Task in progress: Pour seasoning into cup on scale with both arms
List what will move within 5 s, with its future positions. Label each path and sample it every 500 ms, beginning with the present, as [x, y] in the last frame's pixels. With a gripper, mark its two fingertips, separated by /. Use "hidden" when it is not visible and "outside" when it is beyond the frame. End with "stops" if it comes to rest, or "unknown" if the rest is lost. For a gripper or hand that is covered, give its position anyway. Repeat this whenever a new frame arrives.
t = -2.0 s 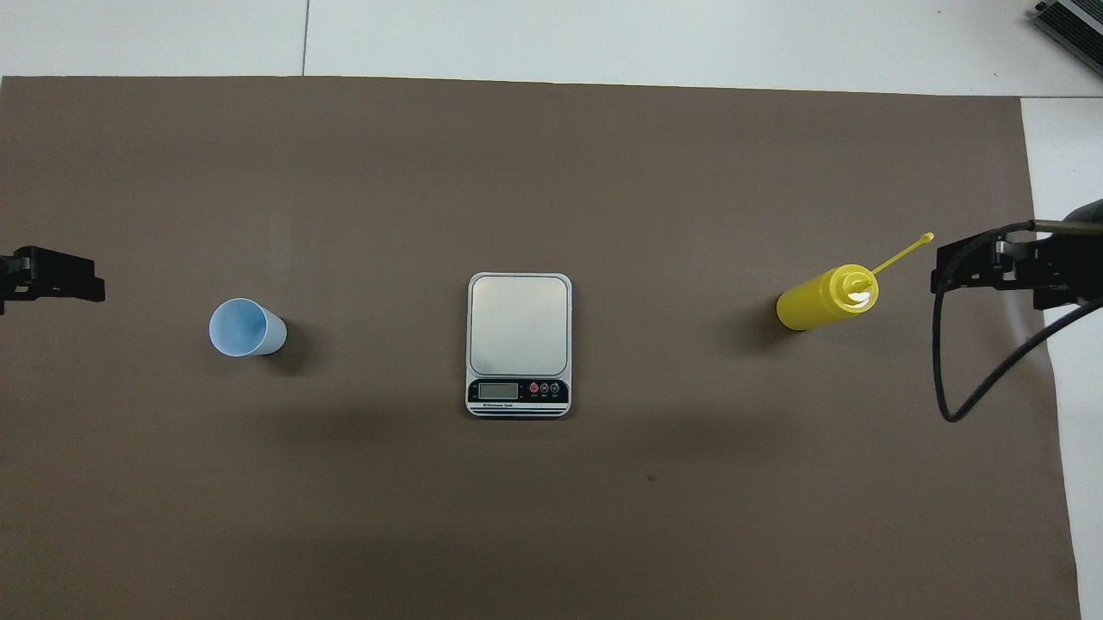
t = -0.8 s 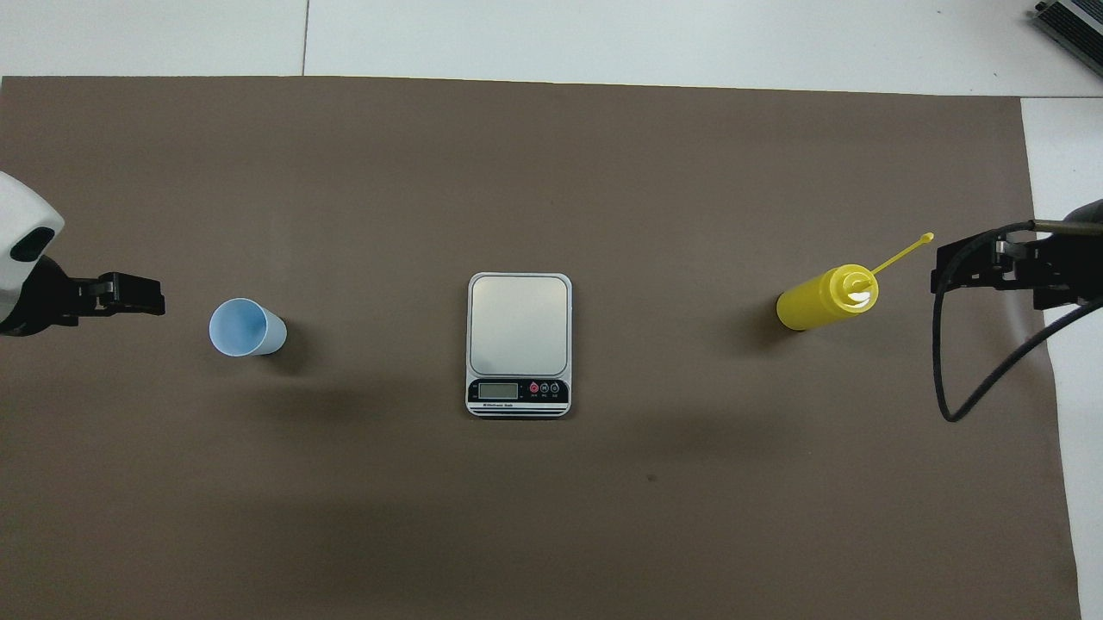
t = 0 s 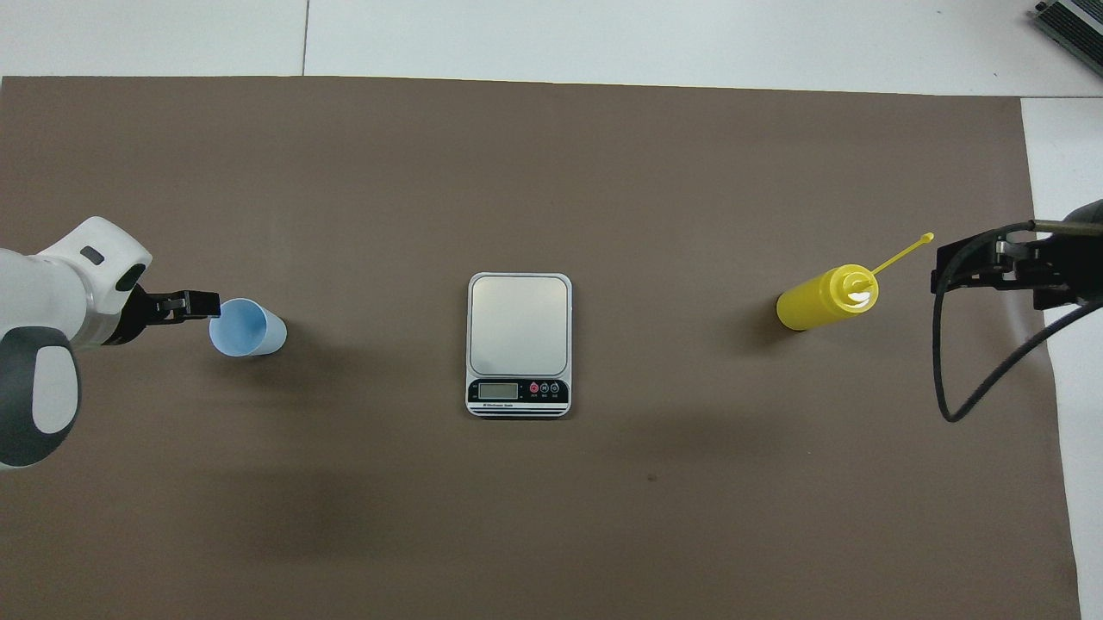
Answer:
light blue cup: [246, 327] [246, 327] [246, 327] [246, 327] [246, 327] [246, 327] [246, 327] [254, 319] [293, 295] [349, 288] [396, 281]
robot's left gripper: [210, 306]/[141, 316] [218, 313]/[151, 323] [226, 324]/[160, 333] [228, 325]/[175, 335] [242, 327]/[200, 337] [231, 330]/[214, 334] [225, 330]/[222, 331] [227, 324]/[225, 324] [270, 301]/[267, 303] [327, 297]/[325, 298] [378, 292]/[376, 294]

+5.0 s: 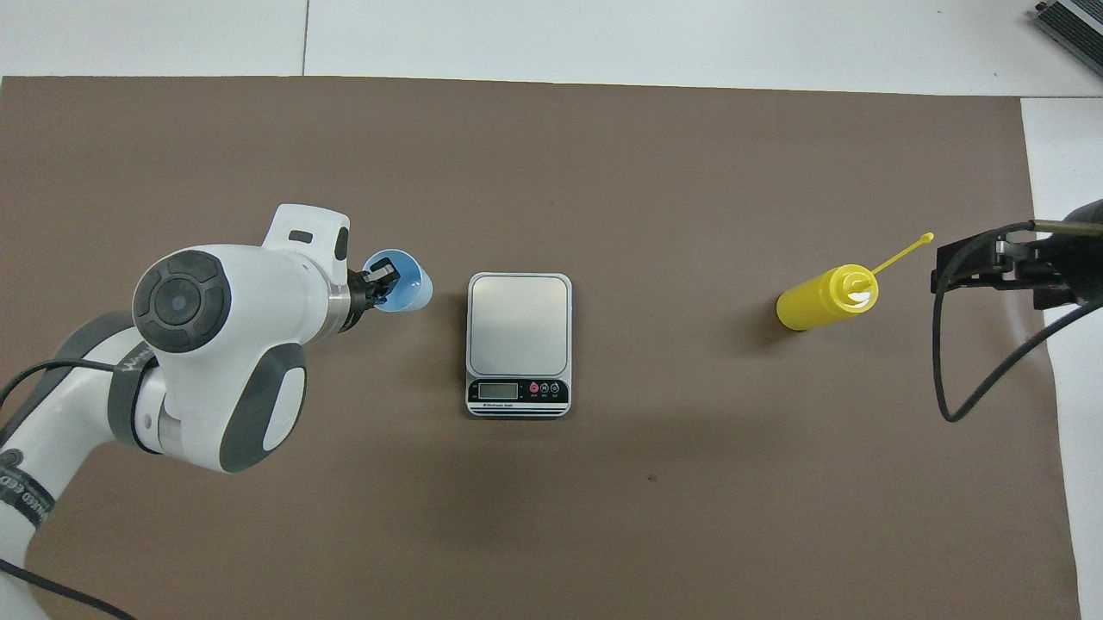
light blue cup: [396, 281] [448, 270] [481, 281] [500, 302] [511, 314] [520, 319] [523, 321] [508, 314] stops
robot's left gripper: [378, 292]/[376, 294] [440, 288]/[437, 290] [459, 288]/[457, 290] [482, 315]/[480, 317] [496, 326]/[494, 327] [498, 325]/[496, 327] [506, 322]/[481, 339] [501, 302]/[471, 324] [483, 277]/[450, 302] [470, 267]/[436, 294] [362, 246]/[321, 272]
robot's right gripper: [1038, 296]/[940, 281] [1038, 296]/[940, 281] [1038, 296]/[940, 281] [1038, 296]/[940, 281] [1038, 296]/[940, 281] [1038, 296]/[940, 281] [1038, 296]/[940, 281] [1031, 286]/[934, 276] [1026, 279]/[944, 284] [1010, 289]/[948, 313] [995, 295]/[952, 332]

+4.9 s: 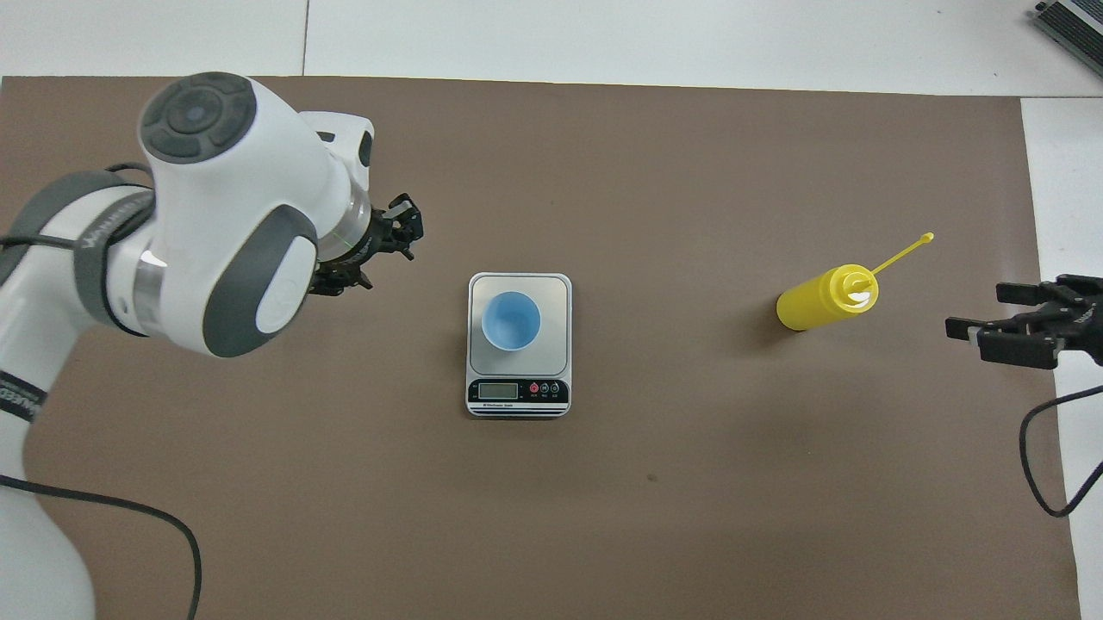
yellow squeeze bottle: [827, 298] [827, 298] [827, 298] [827, 298] [827, 298] [827, 298] [827, 298] [827, 298] [827, 294] [814, 283] [794, 248]
robot's left gripper: [398, 250]/[361, 277] [233, 238]/[186, 259] [96, 245]/[40, 262] [96, 277]/[27, 294] [130, 311]/[50, 327] [151, 310]/[60, 325] [148, 310]/[57, 325] [141, 309]/[50, 326] [143, 312]/[52, 323] [143, 313]/[52, 322] [123, 312]/[32, 324]
robot's right gripper: [998, 291]/[950, 325] [973, 299]/[942, 344] [935, 298]/[908, 348] [911, 292]/[885, 345] [863, 294]/[843, 347] [845, 277]/[823, 329] [834, 269]/[810, 319] [827, 267]/[801, 315] [822, 269]/[801, 306] [802, 264]/[784, 296] [787, 225]/[765, 257]

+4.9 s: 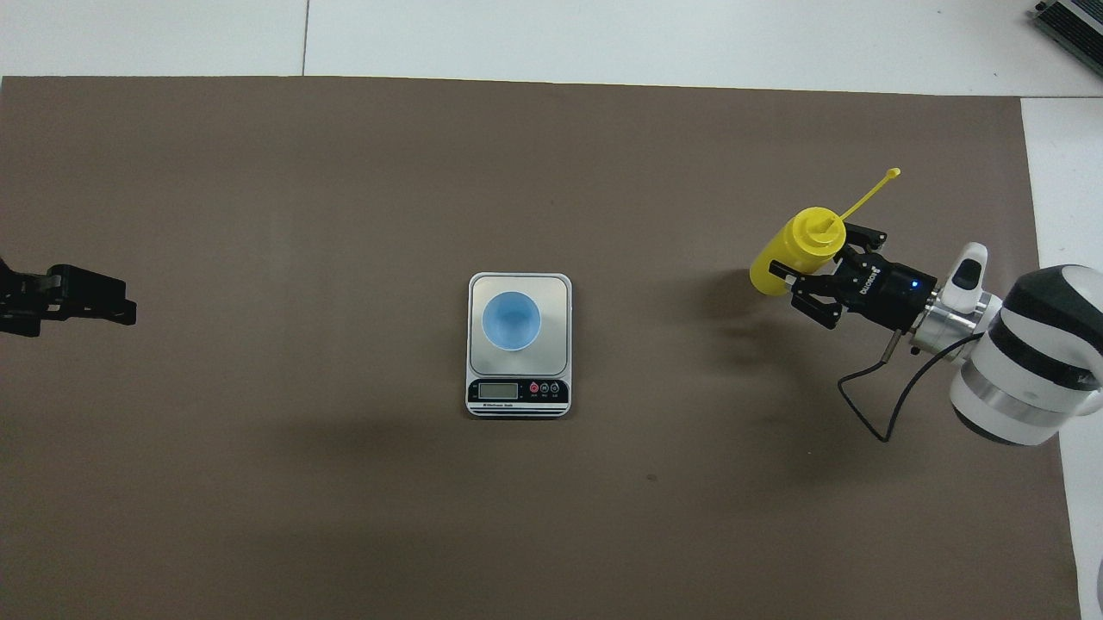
yellow squeeze bottle: [798, 251] [772, 229] [754, 221] [734, 214] [688, 232] [661, 248] [652, 262] [643, 271] [628, 279] [620, 291] [616, 294]
robot's right gripper: [790, 232]/[769, 264] [764, 209]/[740, 241] [767, 197]/[743, 231] [730, 203]/[708, 236] [693, 216]/[670, 250] [679, 228]/[659, 265] [661, 237]/[648, 275] [644, 245]/[636, 281] [631, 248]/[627, 284] [621, 266]/[619, 300] [615, 269]/[614, 301]

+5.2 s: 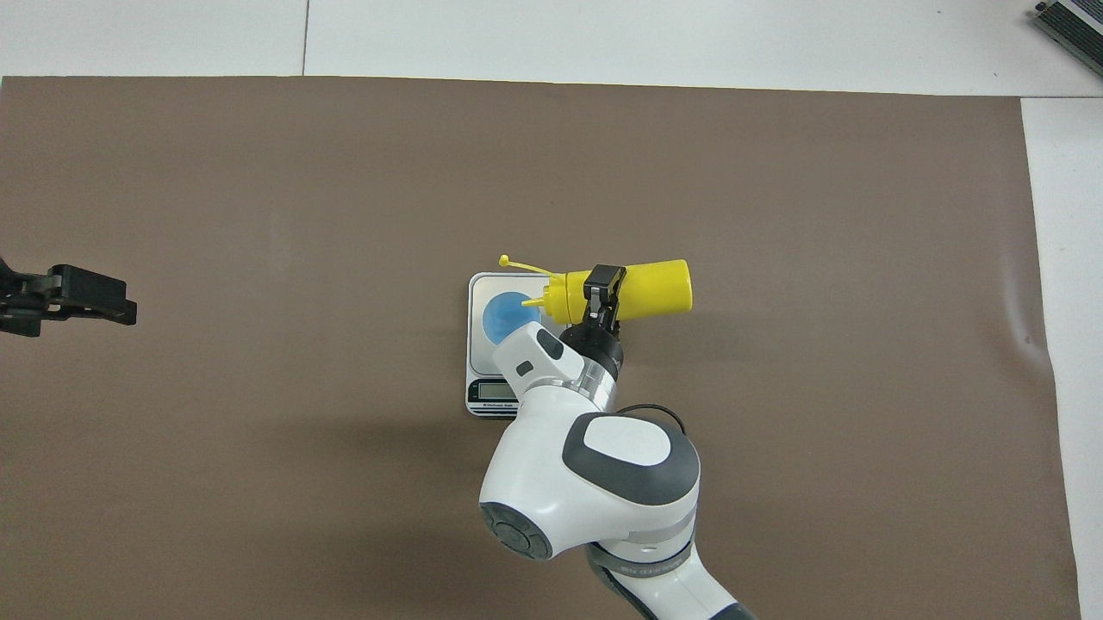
yellow squeeze bottle: [615, 293] [614, 298] [615, 294] [617, 289] [619, 283] [627, 264] [649, 248] [681, 225] [720, 209] [786, 218] [844, 250]
robot's right gripper: [616, 265]/[616, 296] [615, 271]/[616, 301] [622, 265]/[619, 295] [622, 263]/[611, 294] [626, 260]/[611, 288] [634, 242]/[615, 269] [663, 225]/[640, 251] [697, 208]/[672, 234] [729, 196]/[704, 222] [796, 203]/[775, 231] [833, 234]/[816, 262]

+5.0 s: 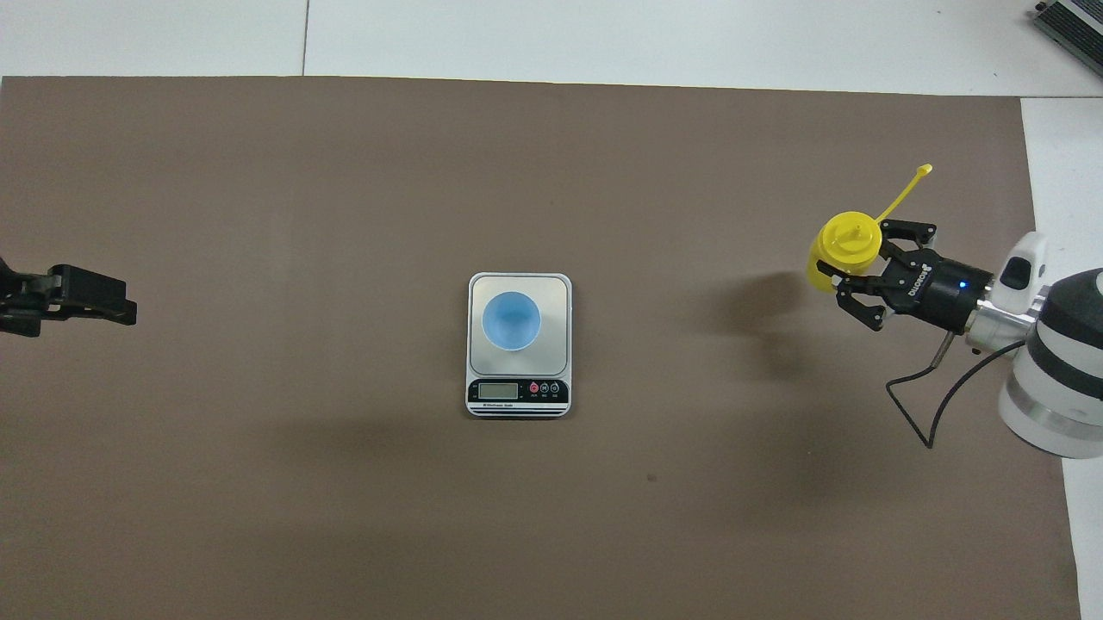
yellow squeeze bottle: [844, 250] [827, 274] [829, 284] stops
robot's left gripper: [124, 312]/[33, 324] [124, 312]/[33, 324] [124, 312]/[33, 324] [124, 312]/[33, 324] [124, 312]/[33, 324] [118, 312]/[25, 324] [129, 306]/[35, 324] [250, 310]/[164, 337] [325, 311]/[248, 345] [312, 302]/[234, 335] [197, 296]/[109, 315]
robot's right gripper: [833, 234]/[816, 262] [816, 255]/[801, 282] [828, 249]/[800, 299] [849, 249]/[817, 301] [881, 272]/[853, 326] [920, 294]/[894, 349] [956, 297]/[928, 350] [969, 298]/[932, 344] [974, 300]/[931, 344] [974, 300]/[931, 344] [990, 294]/[942, 334]

